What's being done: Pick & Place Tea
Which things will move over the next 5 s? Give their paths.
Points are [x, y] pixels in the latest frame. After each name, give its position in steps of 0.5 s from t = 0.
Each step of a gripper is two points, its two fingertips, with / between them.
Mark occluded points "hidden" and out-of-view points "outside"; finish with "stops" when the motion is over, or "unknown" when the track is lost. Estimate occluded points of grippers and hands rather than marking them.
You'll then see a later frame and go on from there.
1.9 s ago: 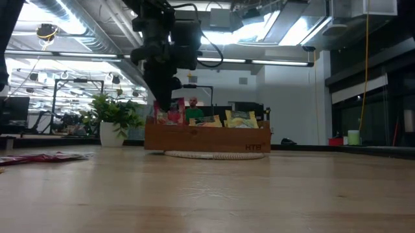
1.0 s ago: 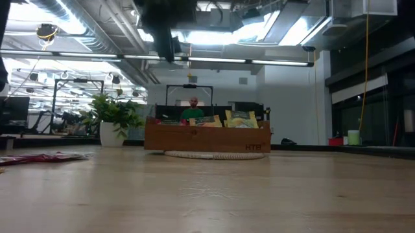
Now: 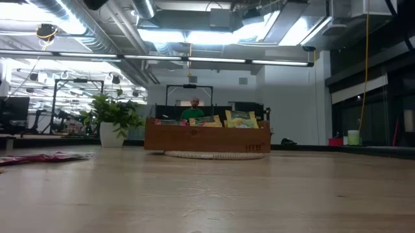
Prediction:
robot's left gripper: outside [74, 8]/outside [18, 91]/[7, 84] [24, 116]/[15, 113] [31, 136]/[21, 135] [15, 156]/[7, 155] [32, 153]/[26, 151] [33, 160]/[30, 159] stops
robot's right gripper: outside outside outside [91, 4]/[110, 25] [121, 42]/[136, 55] [132, 51]/[147, 63] [142, 62]/[155, 71] [141, 90]/[154, 99] [95, 107]/[106, 123] [98, 114]/[115, 135] [94, 123]/[112, 146]

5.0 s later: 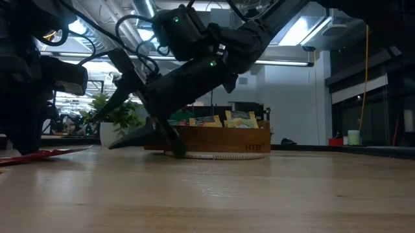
red tea packet: [48, 154] [48, 154] [49, 154] [49, 154] [51, 154] [57, 153] [52, 154] [78, 124] [104, 48] [108, 14] [98, 8]
robot's left gripper: [32, 160]/[30, 160] [38, 159]/[36, 158] [40, 158]/[38, 157] [41, 158]/[39, 157] [48, 156]/[46, 155] [58, 155]/[57, 154] [51, 149]/[49, 147] [67, 79]/[65, 75] [94, 26]/[92, 20] [103, 5]/outside [113, 5]/outside
robot's right gripper: [94, 123]/[112, 146] [92, 125]/[108, 145] [94, 129]/[112, 145] [92, 129]/[110, 146] [87, 134]/[106, 152] [88, 143]/[99, 153] [93, 147]/[93, 148] [96, 100]/[96, 100] [124, 37]/[124, 37] outside outside

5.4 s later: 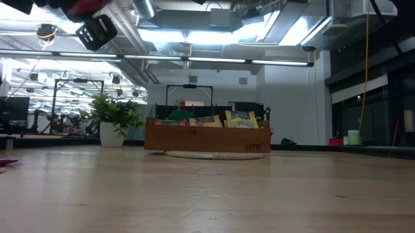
red tea packet: [89, 3] [127, 26] [156, 64] [168, 93] [170, 107] [171, 121] [171, 133] stops
robot's left gripper: outside [127, 9]/[127, 9] [156, 58]/[156, 58] [167, 82]/[167, 82] [169, 100]/[169, 100] [168, 105]/[168, 101] [160, 55]/[157, 41] outside outside outside outside
robot's right gripper: outside outside outside outside outside outside outside outside [70, 9]/[91, 37] outside/[32, 21] [14, 21]/[40, 45]

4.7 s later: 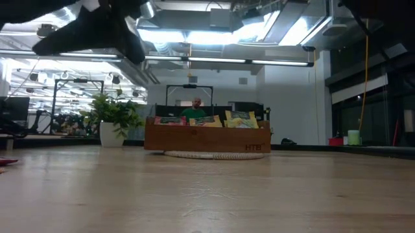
robot's left gripper: outside [32, 8]/[32, 8] outside outside outside outside outside outside outside outside outside
robot's right gripper: [10, 19]/[40, 48] [17, 24]/[42, 47] outside/[30, 52] outside/[9, 83] [8, 115]/[9, 115] [7, 130]/[8, 130] [16, 161]/[16, 161] [17, 166]/[17, 166] [15, 165]/[15, 165] [11, 162]/[11, 162] [9, 161]/[9, 161]

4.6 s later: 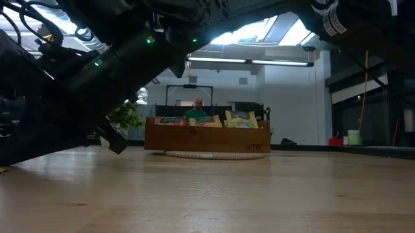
orange tea packet: [1, 171] [1, 171] [1, 171] [3, 162] [5, 162] [4, 175] stops
robot's left gripper: outside outside outside outside outside [11, 2]/[11, 2] outside outside outside outside outside
robot's right gripper: [10, 162]/[10, 162] [8, 160]/[8, 160] [8, 158]/[9, 158] [1, 68]/[20, 84] outside outside outside outside outside outside outside

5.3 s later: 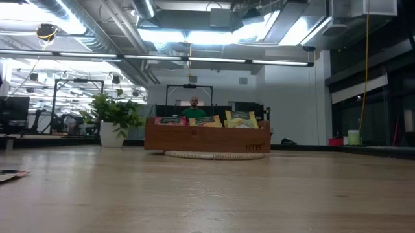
red tea packet: hidden hidden hidden hidden hidden [165, 102] [168, 111] [169, 131] stops
robot's left gripper: outside outside outside outside [169, 62]/[169, 62] [161, 91]/[161, 91] [163, 98]/[163, 98] [166, 98]/[165, 96] [174, 65]/[172, 60] [179, 6]/outside outside

